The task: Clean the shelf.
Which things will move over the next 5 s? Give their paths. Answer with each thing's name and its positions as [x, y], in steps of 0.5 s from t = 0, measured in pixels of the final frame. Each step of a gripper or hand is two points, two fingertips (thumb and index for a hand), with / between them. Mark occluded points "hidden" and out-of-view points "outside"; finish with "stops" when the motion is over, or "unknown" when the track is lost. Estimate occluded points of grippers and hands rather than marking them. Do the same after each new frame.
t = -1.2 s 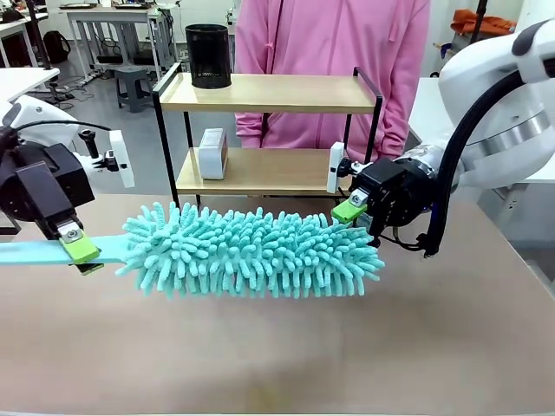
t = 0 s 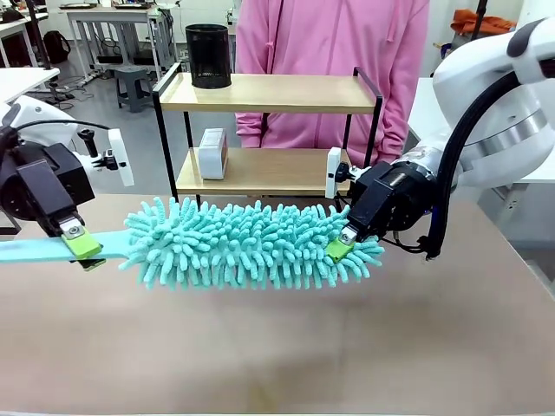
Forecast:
turquoise microfiber duster: [205, 245] [205, 249] [206, 251] [219, 247] [276, 185] [430, 76] [545, 20] [529, 56] [503, 107] [495, 132] [495, 130]
human hand: outside outside outside outside outside outside [367, 193]/[373, 200] [367, 192]/[373, 198] [420, 127]/[414, 142] [452, 105]/[431, 124] [454, 103]/[440, 114]
robot's left gripper: [89, 256]/[93, 264] [77, 238]/[98, 276] [67, 220]/[98, 274] [47, 185]/[73, 234] [5, 149]/[18, 191] [8, 132]/[17, 176] [5, 135]/[12, 178] stops
robot's right gripper: [327, 266]/[328, 257] [328, 266]/[328, 258] [328, 266]/[329, 257] [334, 260]/[335, 252] [394, 210]/[398, 202] [530, 93]/[546, 83] outside outside [518, 146]/[522, 138] [517, 153]/[520, 145] [515, 153]/[518, 146]

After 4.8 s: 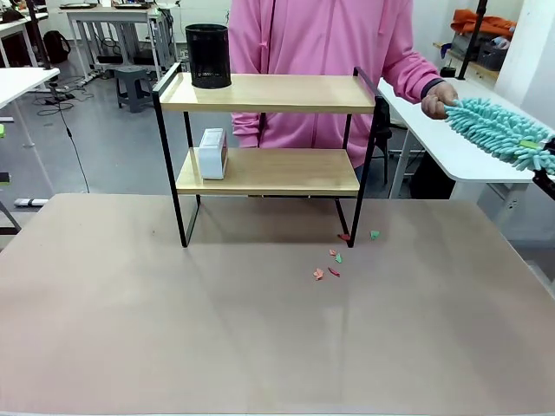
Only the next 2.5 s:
turquoise microfiber duster: [495, 131] [495, 129] [491, 132] [451, 98] [371, 28] [341, 31]
human hand: [454, 104]/[440, 114] [454, 101]/[441, 113] [449, 102]/[436, 112] [414, 110]/[406, 119] outside outside
robot's left gripper: [4, 135]/[11, 178] [4, 135]/[11, 178] [4, 135]/[11, 178] [6, 134]/[14, 177] [87, 155]/[101, 200] [125, 186]/[131, 228]
robot's right gripper: [515, 153]/[518, 146] [513, 168]/[528, 132] [509, 177]/[527, 132] [495, 178]/[514, 130] [419, 205]/[425, 157] [390, 205]/[391, 159]

